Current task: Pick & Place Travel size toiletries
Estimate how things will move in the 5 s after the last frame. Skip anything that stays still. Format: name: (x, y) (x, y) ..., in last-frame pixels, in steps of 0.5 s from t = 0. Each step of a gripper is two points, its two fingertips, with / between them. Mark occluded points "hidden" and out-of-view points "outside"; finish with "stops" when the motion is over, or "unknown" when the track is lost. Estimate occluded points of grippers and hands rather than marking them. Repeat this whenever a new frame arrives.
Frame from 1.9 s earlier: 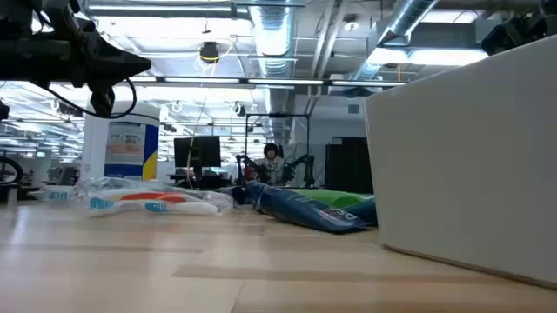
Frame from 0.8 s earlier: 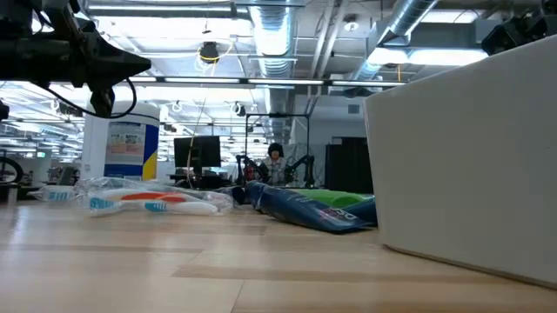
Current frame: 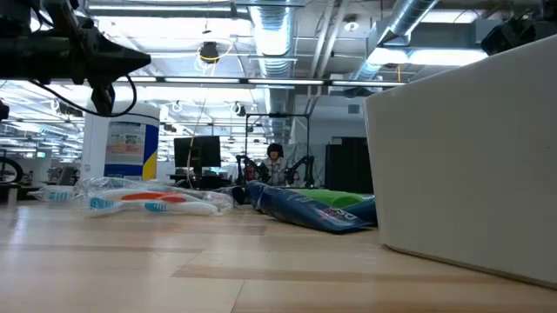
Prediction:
green toiletry tube: (322, 197) (322, 197) (322, 197) (322, 197) (322, 197) (320, 194) (316, 194) (313, 195) (312, 196) (309, 196) (306, 196)
robot's left gripper: (151, 60)/(151, 60) (145, 24)/(145, 24) (138, 7)/(138, 6) (138, 7)/(138, 6) (139, 7)/(138, 7) (148, 20)/(148, 20) (154, 25)/(154, 25) (153, 23)/(153, 23) (153, 22)/(153, 22) (154, 22)/(153, 22) (158, 28)/(158, 28)
robot's right gripper: (434, 86)/(434, 86) (432, 80)/(432, 80) (432, 33)/(431, 37) (368, 69)/(372, 83) (319, 134)/(317, 137) (344, 196)/(335, 193) (341, 205)/(336, 202) (335, 194)/(335, 194) (339, 178)/(331, 176) (331, 204)/(320, 200) (330, 211)/(326, 209)

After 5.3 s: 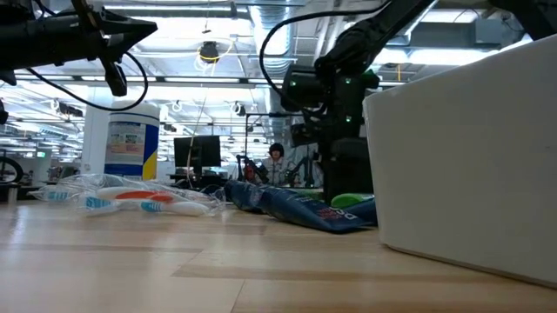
green toiletry tube: (304, 197) (304, 197) (304, 197) (304, 196) (292, 159) (262, 69) (250, 26) (250, 13) (250, 5) (250, 4) (243, 2)
robot's left gripper: (158, 28)/(158, 28) (158, 27)/(158, 26) (161, 36)/(153, 14) (164, 44)/(153, 8) (164, 43)/(153, 9) (171, 50)/(163, 18) (222, 29)/(220, 1) (240, 1)/outside outside outside outside
robot's right gripper: (335, 212)/(333, 210) (316, 164)/(311, 164) (302, 189)/(292, 185) (314, 216)/(305, 212) (308, 199)/(305, 198) (261, 79)/(262, 86) (244, 19)/(246, 30) (239, 6)/(241, 20) outside/(239, 13) outside/(239, 13) outside

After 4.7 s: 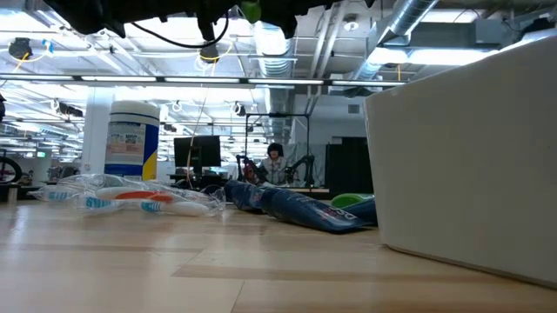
green toiletry tube: (250, 3) (238, 2) hidden hidden hidden hidden hidden hidden hidden hidden hidden
robot's right gripper: outside/(239, 13) outside outside outside (312, 4)/(313, 23) (337, 78)/(343, 91) (426, 143)/(426, 147) (431, 183)/(430, 185) (456, 223)/(451, 218) (442, 211)/(439, 210) (348, 102)/(349, 111)

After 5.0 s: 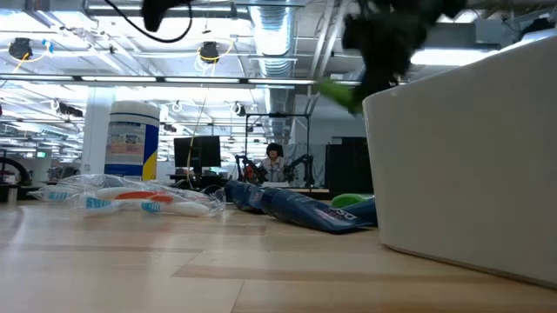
green toiletry tube: (344, 96) (313, 28) (299, 0) hidden hidden hidden hidden (259, 2) hidden hidden hidden
robot's right gripper: (348, 102)/(349, 111) outside/(292, 7) outside outside outside outside outside outside outside outside/(330, 7) outside/(332, 8)

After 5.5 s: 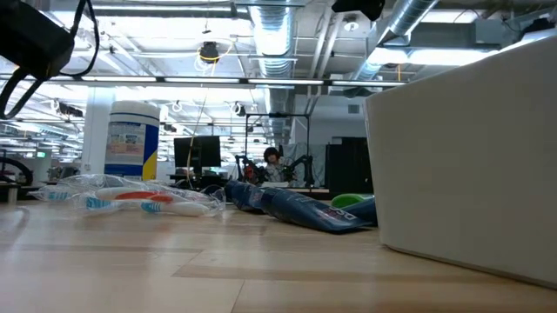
dark blue toiletry tube: (250, 197) (250, 197) (250, 197) (250, 197) (250, 197) (250, 197) (250, 197) (250, 197) (250, 197) (243, 198) (221, 197)
robot's left gripper: outside outside outside outside outside (113, 1)/outside (233, 83)/(224, 68) (283, 129)/(273, 130) (287, 158)/(270, 165) (282, 185)/(264, 196) (278, 189)/(254, 201)
robot's right gripper: outside/(332, 8) outside/(332, 8) outside/(332, 8) outside/(332, 8) outside/(333, 14) (344, 23)/(347, 46) (348, 14)/(349, 40) (348, 11)/(350, 39) (350, 5)/(352, 35) (352, 1)/(353, 32) outside/(354, 31)

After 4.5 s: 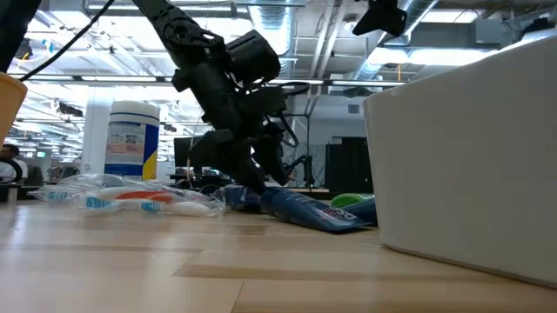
green toiletry tube: hidden hidden (258, 198) (248, 198) (242, 198) (240, 198) (245, 197) (251, 197) (256, 197) stops
dark blue toiletry tube: (243, 198) (221, 197) (200, 195) (191, 195) stops
robot's left gripper: (282, 185)/(264, 196) (278, 189)/(254, 201) (275, 200)/(250, 213) (268, 204)/(255, 211) (267, 203)/(258, 208) (265, 204)/(261, 206) (279, 131)/(279, 132) (273, 159)/(266, 161) (269, 186)/(259, 193) (267, 184)/(258, 192) (256, 149)/(281, 138)

